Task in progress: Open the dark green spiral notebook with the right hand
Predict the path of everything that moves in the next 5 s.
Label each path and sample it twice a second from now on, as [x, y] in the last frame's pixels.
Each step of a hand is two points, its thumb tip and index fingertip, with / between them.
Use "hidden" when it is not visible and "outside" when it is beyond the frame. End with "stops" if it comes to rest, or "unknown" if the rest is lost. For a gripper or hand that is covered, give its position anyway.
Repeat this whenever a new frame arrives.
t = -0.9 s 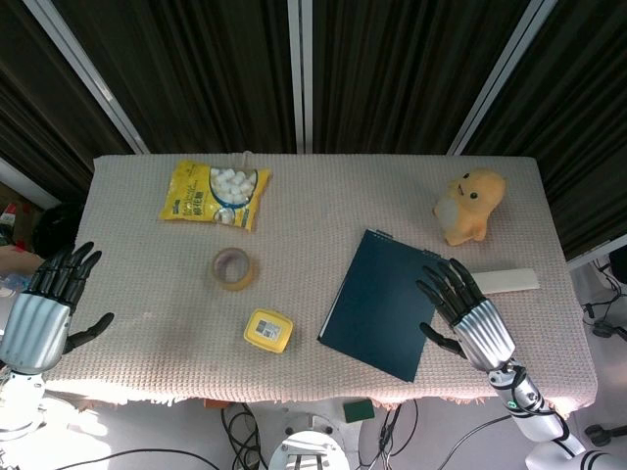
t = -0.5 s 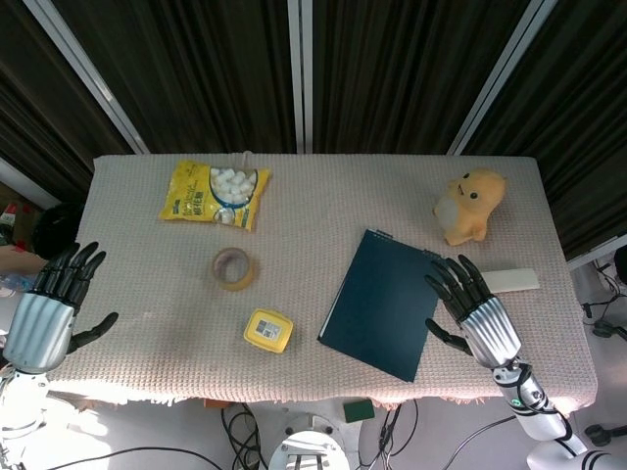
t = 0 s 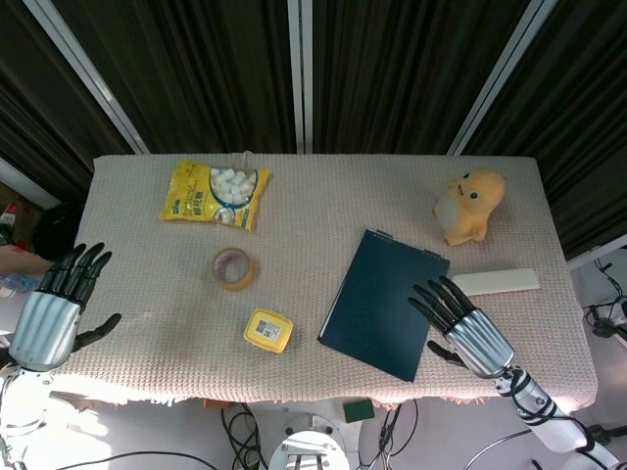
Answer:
dark green spiral notebook: [384, 304] [384, 304] [384, 304] [383, 303] [382, 300] [382, 299] [382, 291] [385, 264] [392, 255] [397, 249] [400, 255]
left robot hand: [120, 316]/[110, 253] [126, 321]/[121, 258] [121, 321]/[113, 258] [116, 321]/[106, 258] [114, 321]/[104, 258] [111, 319]/[101, 255] [106, 311]/[96, 246] [102, 300]/[92, 234] [98, 295]/[86, 230] [100, 292]/[89, 228] [102, 292]/[92, 227]
right robot hand: [429, 343]/[409, 300] [416, 382]/[384, 351] [408, 379]/[385, 354] [402, 375]/[389, 356] [402, 361]/[396, 348] [404, 312]/[400, 300] [406, 232]/[406, 221] [419, 169]/[422, 157] [440, 152]/[445, 141] [460, 152]/[466, 142] [474, 157]/[496, 134]

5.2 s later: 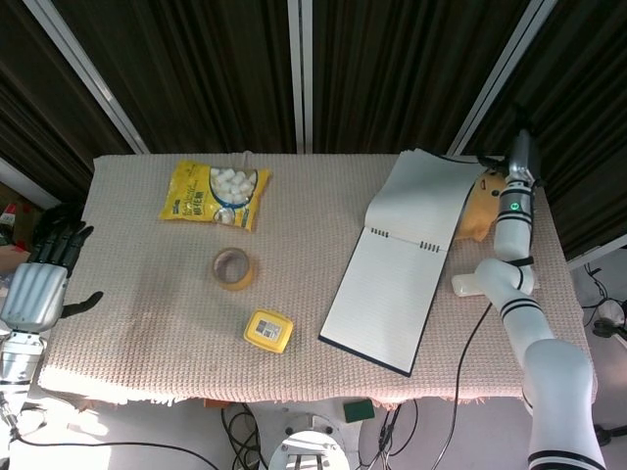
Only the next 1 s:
left robot hand: [102, 293]/[92, 227] [98, 294]/[86, 229] [87, 311]/[74, 246]
right robot hand: [478, 158]/[511, 125] [458, 155]/[485, 98] [505, 274]/[511, 224]

